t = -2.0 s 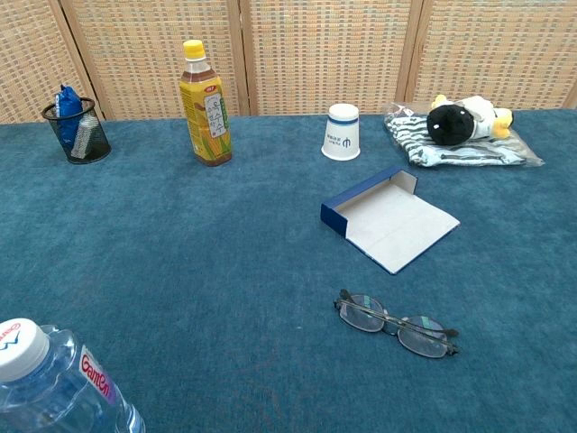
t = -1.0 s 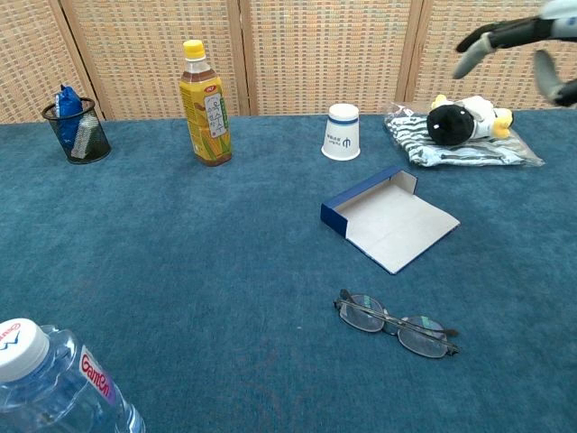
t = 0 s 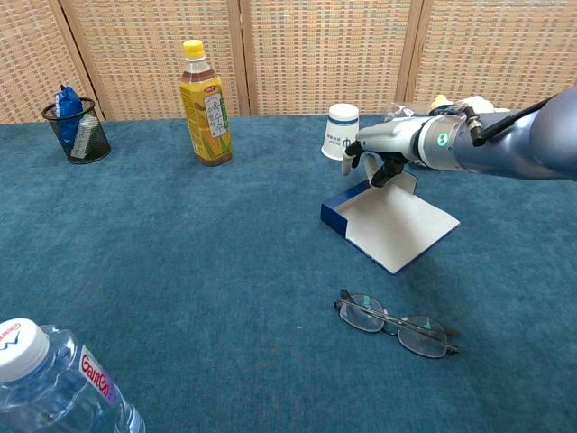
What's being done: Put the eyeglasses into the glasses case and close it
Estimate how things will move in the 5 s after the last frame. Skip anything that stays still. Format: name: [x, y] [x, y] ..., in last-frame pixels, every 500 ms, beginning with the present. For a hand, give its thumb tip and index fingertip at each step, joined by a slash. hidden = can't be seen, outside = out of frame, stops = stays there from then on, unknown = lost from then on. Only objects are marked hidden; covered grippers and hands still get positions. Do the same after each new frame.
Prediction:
blue glasses case: [389, 219] [398, 225] [412, 235] [415, 239] stops
dark-framed eyeglasses: [395, 325] [395, 325] [395, 325] [395, 325] [395, 325] [395, 325] [395, 325] [394, 320] [392, 308] [394, 271] [404, 211]
silver robot hand: [369, 157]/[345, 173] [405, 168]/[383, 181] [442, 174]/[420, 191] [439, 186]/[413, 175] [426, 233]/[401, 197] [424, 300]/[406, 269] [414, 329]/[399, 301] [409, 331]/[399, 310] [402, 312]/[406, 304] [395, 270]/[399, 266] [403, 210]/[408, 206]

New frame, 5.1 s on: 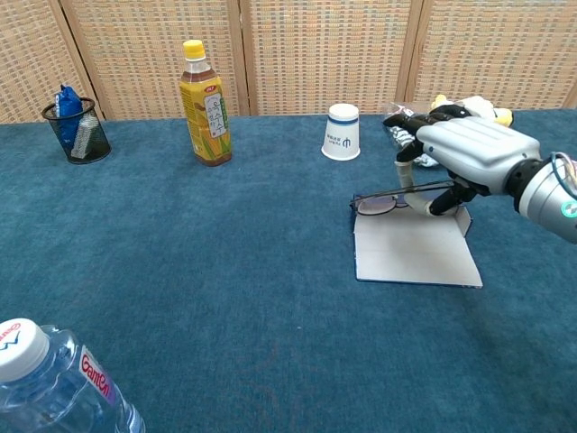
dark-framed eyeglasses: [407, 198] [415, 192] [434, 215] [430, 216] [423, 213] [413, 218] [407, 232] [407, 232] [407, 230] [407, 224] [407, 224]
silver robot hand: [406, 197]/[410, 193] [415, 190]/[418, 188] [436, 212]/[440, 208] [433, 214]/[436, 211] [426, 212]/[429, 208] [417, 216]/[418, 208] [417, 231]/[408, 204] [414, 229]/[390, 170] [412, 232]/[386, 166] [411, 220]/[388, 155] [400, 230]/[373, 167]

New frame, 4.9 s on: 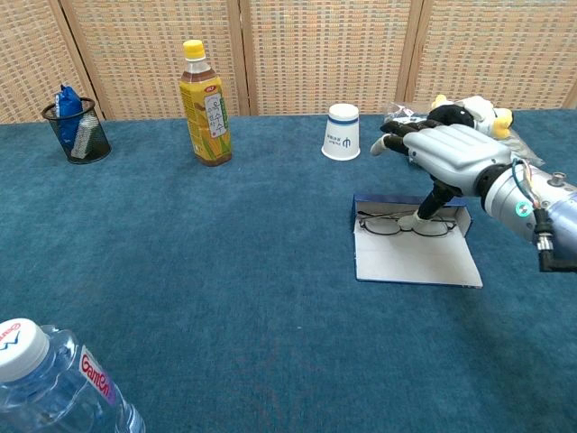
blue glasses case: [415, 239] [415, 239] [415, 239] [415, 239] [415, 239] [411, 223] [408, 208] [409, 208] [410, 209] [422, 226] [446, 266]
dark-framed eyeglasses: [407, 224] [407, 224] [407, 224] [407, 224] [407, 224] [402, 214] [400, 207] [401, 208] [402, 209] [412, 227] [436, 266]
silver robot hand: [399, 222]/[373, 153] [402, 263]/[374, 222] [407, 285]/[378, 244] [410, 288]/[382, 249] [411, 287]/[385, 253] [412, 262]/[394, 246] [406, 227]/[392, 215] [407, 229]/[400, 218] [408, 232]/[411, 222] [424, 248]/[426, 239] [457, 286]/[458, 276]

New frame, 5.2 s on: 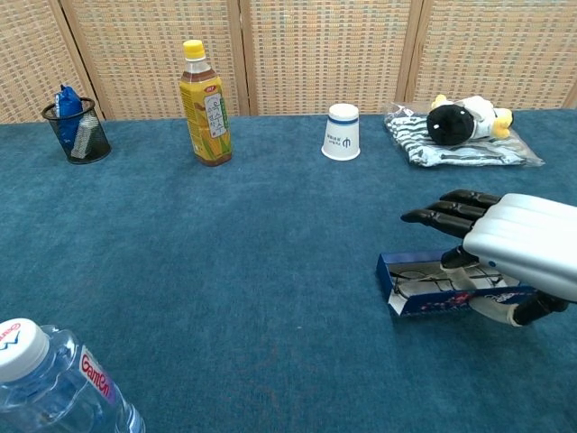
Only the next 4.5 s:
blue glasses case: [455, 282] [449, 253] [453, 238] [458, 218] [455, 215] [457, 216] [457, 216] [457, 216] [459, 222] [462, 228]
dark-framed eyeglasses: [445, 281] [441, 250] [442, 237] hidden hidden hidden hidden hidden hidden hidden
silver robot hand: [471, 301]/[471, 291] [456, 262]/[456, 248] [453, 234]/[454, 220] [452, 208]/[452, 193] [449, 204]/[448, 187] [456, 192]/[422, 159] [458, 192]/[415, 126] [464, 229]/[417, 160] [462, 241]/[425, 181] [456, 245]/[433, 196]

